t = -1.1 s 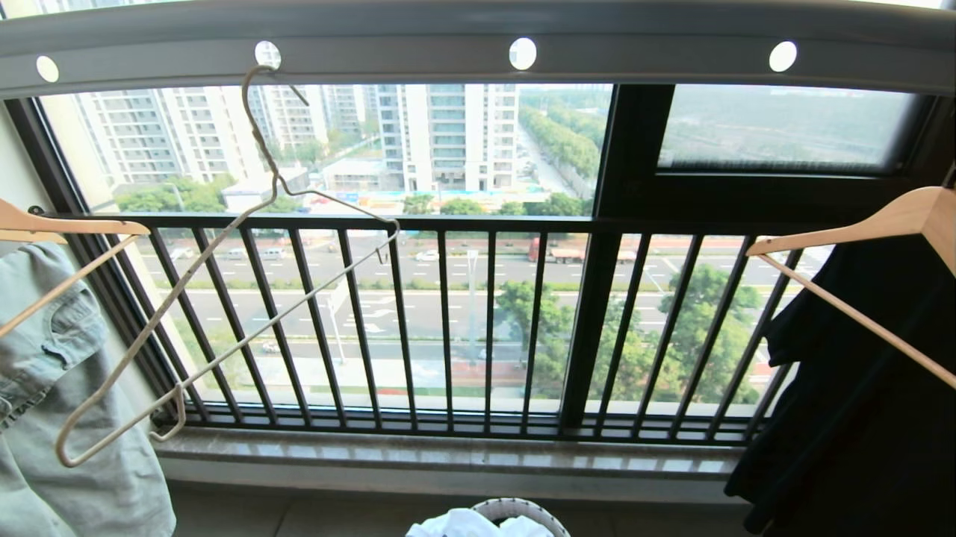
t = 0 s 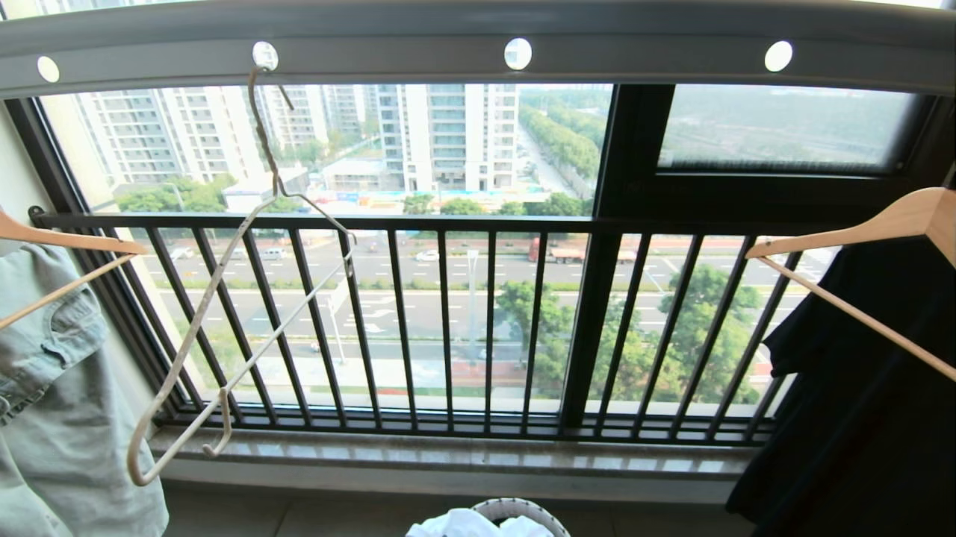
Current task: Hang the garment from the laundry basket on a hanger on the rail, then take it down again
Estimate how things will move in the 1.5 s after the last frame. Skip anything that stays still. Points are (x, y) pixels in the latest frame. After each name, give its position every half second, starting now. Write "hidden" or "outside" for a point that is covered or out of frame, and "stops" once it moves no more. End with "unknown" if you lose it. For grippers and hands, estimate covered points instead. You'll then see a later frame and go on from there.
thin beige wire hanger: (248, 295) (297, 276) (299, 279) (329, 265)

